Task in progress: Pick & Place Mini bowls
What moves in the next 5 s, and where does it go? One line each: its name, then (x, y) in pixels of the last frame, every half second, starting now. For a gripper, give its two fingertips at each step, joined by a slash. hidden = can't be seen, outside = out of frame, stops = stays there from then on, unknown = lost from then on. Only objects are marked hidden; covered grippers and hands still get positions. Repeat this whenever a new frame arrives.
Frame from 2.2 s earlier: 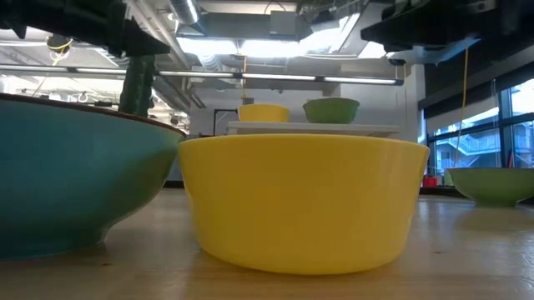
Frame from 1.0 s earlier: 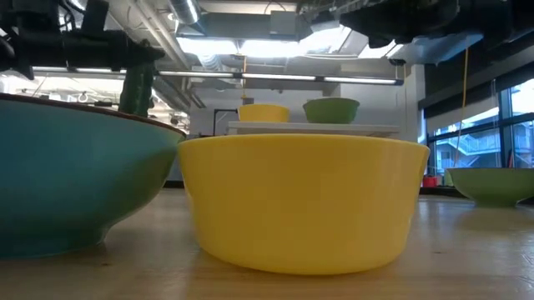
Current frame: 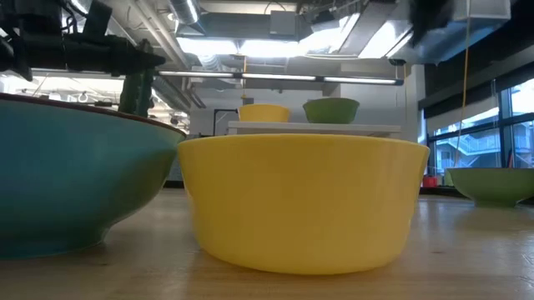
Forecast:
green mini bowl: (494, 187) (494, 187) (494, 187) (494, 187) (494, 187) (492, 183) (475, 154) (427, 83) (368, 57) (321, 82) (317, 86)
robot's left gripper: (166, 59)/(166, 59) (166, 59)/(166, 59) (166, 59)/(166, 59) (168, 56)/(168, 56) (167, 55)/(167, 55) (167, 55)/(167, 55) (167, 52)/(167, 52) (167, 49)/(167, 49) (167, 47)/(167, 46) (166, 42)/(166, 42) (167, 48)/(167, 48)
robot's right gripper: (407, 48)/(407, 49) (460, 109)/(459, 111) (480, 148)/(487, 143) (491, 163)/(510, 156) (497, 189)/(506, 180) (496, 195)/(499, 189) (473, 163)/(473, 163) (412, 70)/(412, 70) (360, 57)/(361, 57) (313, 88)/(313, 88) (312, 91)/(312, 91)

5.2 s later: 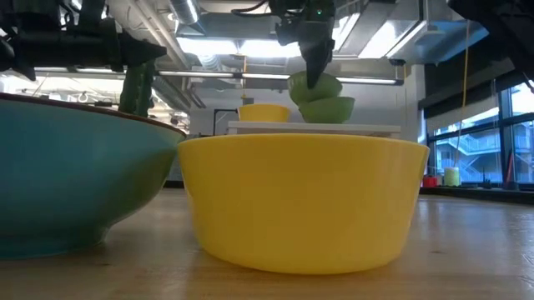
green mini bowl: (315, 88) (318, 83) (327, 88) (345, 86) (338, 92) (334, 97) (330, 97) (331, 97) (331, 100) stops
robot's right gripper: (311, 90)/(311, 90) (314, 81)/(314, 81) (318, 88)/(318, 88) (340, 87)/(340, 87) (336, 94)/(336, 94) (335, 100)/(335, 100) (332, 100)/(332, 100) (332, 100)/(332, 100) (334, 98)/(333, 98) (323, 78)/(323, 80) (321, 83)/(321, 84)

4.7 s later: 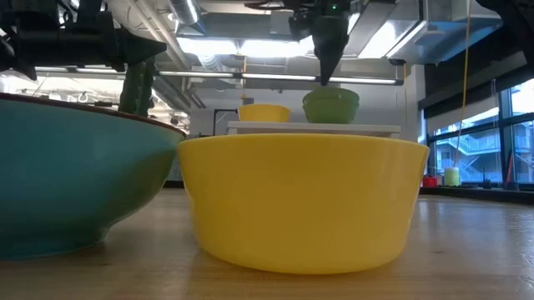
robot's right gripper: (324, 84)/(324, 86) (321, 84)/(322, 84) (329, 101)/(329, 100) (326, 98)/(326, 98) (342, 104)/(342, 104) (337, 104)/(337, 104) (331, 97)/(331, 97) (321, 2)/(321, 2) (340, 10)/(340, 10) (295, 71)/(291, 74) (305, 147)/(288, 145)

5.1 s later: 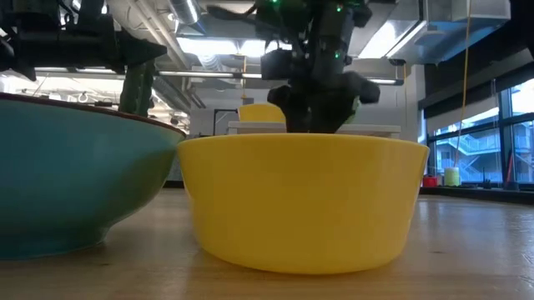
green mini bowl: hidden hidden hidden (266, 114) (286, 18) (319, 59) (331, 87) (336, 96) stops
robot's right gripper: (306, 157)/(290, 153) (304, 186)/(292, 179) (300, 181)/(298, 180) (281, 123)/(281, 123) (295, 22)/(294, 22) (318, 54)/(318, 55) (336, 91)/(335, 91) (342, 99)/(341, 100) (342, 100)/(341, 100) (334, 86)/(334, 86) (328, 75)/(328, 76)

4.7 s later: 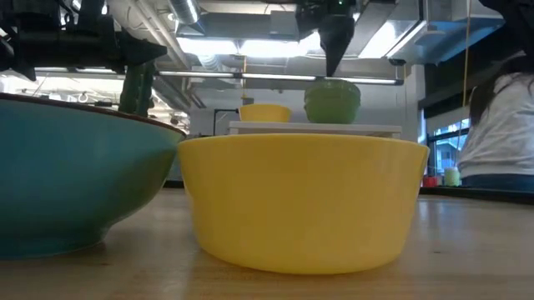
robot's left gripper: (168, 49)/(168, 49) (168, 49)/(168, 49) (168, 50)/(168, 50) (168, 52)/(168, 52) (168, 52)/(168, 52) (168, 53)/(168, 52) (169, 58)/(169, 58) (169, 62)/(169, 62) (172, 65)/(172, 65) (205, 34)/(205, 34) outside
robot's right gripper: (330, 78)/(330, 79) (328, 75)/(328, 75) outside outside outside (363, 30)/(363, 31) (363, 54)/(362, 55) (396, 23)/(395, 23) (411, 19)/(410, 20) (409, 20)/(409, 20) (418, 13)/(417, 13)

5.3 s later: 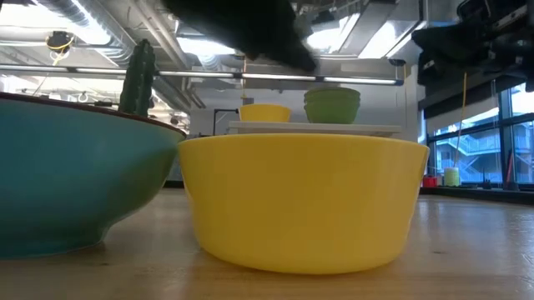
yellow mini bowl: (303, 202) (303, 202) (303, 202) (303, 202) (322, 162) (396, 4) hidden hidden (266, 70) (267, 97) (264, 98)
robot's left gripper: (309, 69)/(306, 65) (386, 1)/outside (262, 80)/(208, 29) (266, 205)/(215, 234) (250, 211)/(248, 212) outside outside outside (269, 65)/(269, 65) (264, 96)/(264, 96) (260, 99)/(259, 99)
robot's right gripper: (412, 35)/(411, 36) (401, 40)/(401, 41) (401, 44)/(400, 44) (401, 44)/(400, 44) (401, 44)/(400, 44) (401, 44)/(400, 45) (399, 48)/(398, 49) (400, 35)/(399, 36) (411, 7)/(410, 8) (404, 37)/(403, 37) (403, 34)/(402, 34)

